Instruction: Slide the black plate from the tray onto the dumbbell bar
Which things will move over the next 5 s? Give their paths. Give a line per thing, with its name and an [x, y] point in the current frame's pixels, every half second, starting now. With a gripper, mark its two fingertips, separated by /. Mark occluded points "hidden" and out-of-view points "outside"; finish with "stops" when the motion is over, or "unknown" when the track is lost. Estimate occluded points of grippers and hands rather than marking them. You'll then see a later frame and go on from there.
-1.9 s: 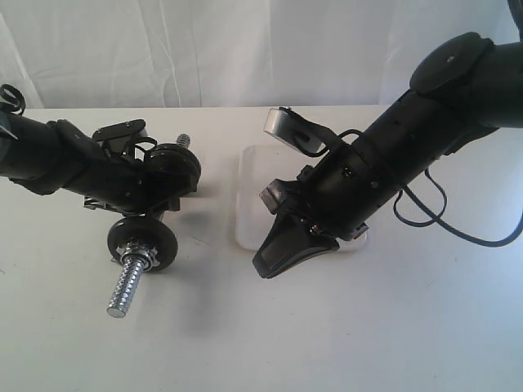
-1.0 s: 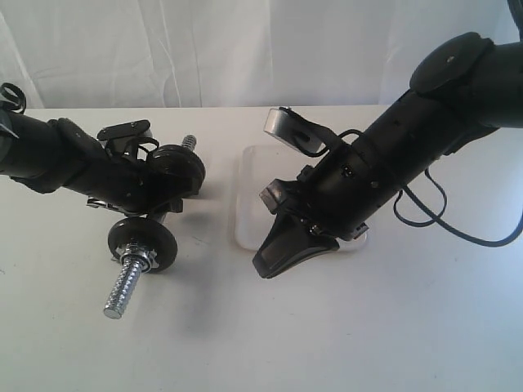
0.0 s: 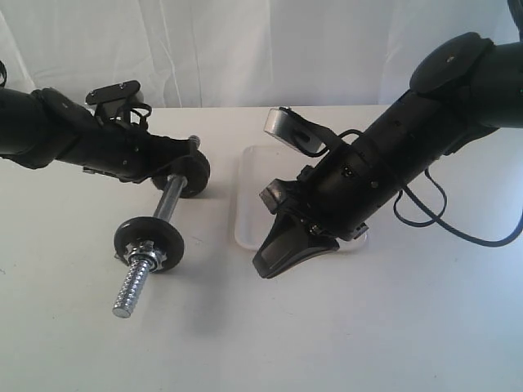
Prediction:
dumbbell with black plates: [159, 216] [163, 216] [155, 215] [150, 214] [144, 214] stops
robot's left gripper: [164, 176]/[190, 168] [166, 179]/[193, 171] [168, 126]/[174, 125] [114, 171]/[117, 172] [125, 206]/[128, 206] outside outside outside outside outside outside
robot's right gripper: [256, 273]/[256, 273] [256, 273]/[256, 273] [256, 269]/[256, 269] [251, 269]/[251, 269] [250, 268]/[250, 268] [302, 141]/[302, 141] outside outside stops

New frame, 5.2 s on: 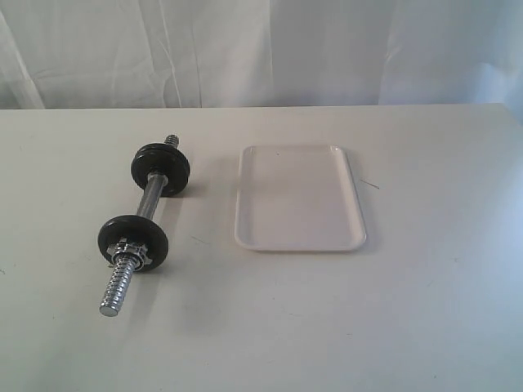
robot's right gripper: outside outside outside outside outside [496, 288]/[496, 288] [478, 336]/[478, 336] outside outside outside outside

